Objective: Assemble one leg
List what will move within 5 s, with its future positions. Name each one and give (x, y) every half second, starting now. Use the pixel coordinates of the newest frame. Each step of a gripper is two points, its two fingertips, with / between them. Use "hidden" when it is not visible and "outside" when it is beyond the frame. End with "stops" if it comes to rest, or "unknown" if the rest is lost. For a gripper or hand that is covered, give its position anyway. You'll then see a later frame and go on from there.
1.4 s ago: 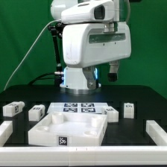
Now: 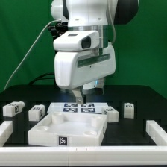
white square tabletop: (69, 129) (69, 129) (69, 129) (69, 129) (69, 129) (68, 129) (66, 130) (65, 131) (74, 134) (80, 134) (105, 135)
gripper: (83, 103)/(98, 96) (83, 103)/(97, 96) (83, 111)/(90, 104) (83, 114)/(89, 107) (80, 126)/(87, 118) (82, 126)/(87, 120) (84, 123)/(85, 122) (84, 123)/(85, 122) (83, 125)/(83, 124) (85, 125)/(85, 124) (107, 126)/(106, 125)

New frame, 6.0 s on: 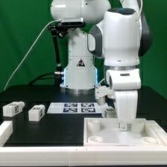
gripper: (123, 128)/(121, 124) (124, 132)/(120, 122) (122, 123)/(120, 115) (119, 106)/(120, 100) (113, 106)/(123, 101) (117, 105)/(138, 102) (118, 104)/(141, 103) (120, 104)/(143, 103) (119, 102)/(141, 101) (118, 102)/(140, 102) (121, 105)/(143, 105)

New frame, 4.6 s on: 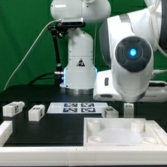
white table leg with tags: (129, 110) (129, 110) (129, 110) (130, 109) (131, 107) (132, 103) (132, 88) (139, 87) (144, 87) (148, 89) (150, 92)
gripper: (118, 102)/(140, 102) (121, 106)/(143, 106) (123, 112)/(144, 112) (127, 112)/(140, 112) (129, 112)/(138, 112) (128, 102)/(138, 102) (128, 88)/(139, 88) (135, 88)/(146, 87) (143, 83)/(155, 82) (145, 76)/(158, 73) (143, 80)/(156, 77)

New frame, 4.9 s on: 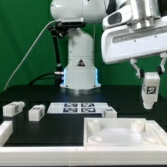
white square tabletop: (121, 136) (121, 136) (121, 136) (121, 136) (120, 135) (118, 135) (117, 136) stops
white table leg with tags: (151, 90) (149, 100) (159, 107) (155, 113) (152, 119) (150, 124) (147, 126) (145, 126) stops
gripper: (144, 77)/(158, 75) (143, 85)/(157, 83) (153, 92)/(166, 90) (153, 99)/(166, 97) (145, 104)/(159, 102) (144, 109)/(157, 107) (141, 111)/(155, 109) (133, 112)/(163, 109) (134, 103)/(165, 99) (132, 107)/(163, 103) (129, 109)/(160, 104)

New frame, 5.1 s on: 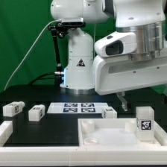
white square tabletop: (116, 136) (116, 136) (116, 136) (117, 136) (122, 136) (123, 136) (123, 136) (123, 136) (123, 136) (122, 136) (121, 136)
white table leg with tags: (145, 126) (145, 126) (145, 126) (146, 126) (150, 126) (152, 127) (153, 127) (153, 127) (153, 127) (152, 127) (151, 126)
gripper: (130, 109)/(161, 103) (132, 112)/(163, 106) (128, 118)/(159, 113) (137, 116)/(151, 114) (142, 116)/(156, 116) (147, 115)/(158, 117) (149, 114)/(158, 118) (143, 114)/outside (139, 118)/outside (135, 119)/(166, 118) (144, 119)/(158, 118)

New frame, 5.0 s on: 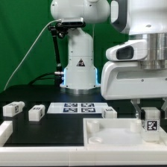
gripper: (144, 119)/(158, 118) (144, 119)/(158, 120) (145, 118)/(153, 121) (147, 117)/(154, 123) (144, 117)/(164, 123) (141, 118)/outside (141, 119)/outside (146, 120)/outside (147, 120)/(162, 120) (146, 120)/(160, 121) (149, 118)/(157, 121)

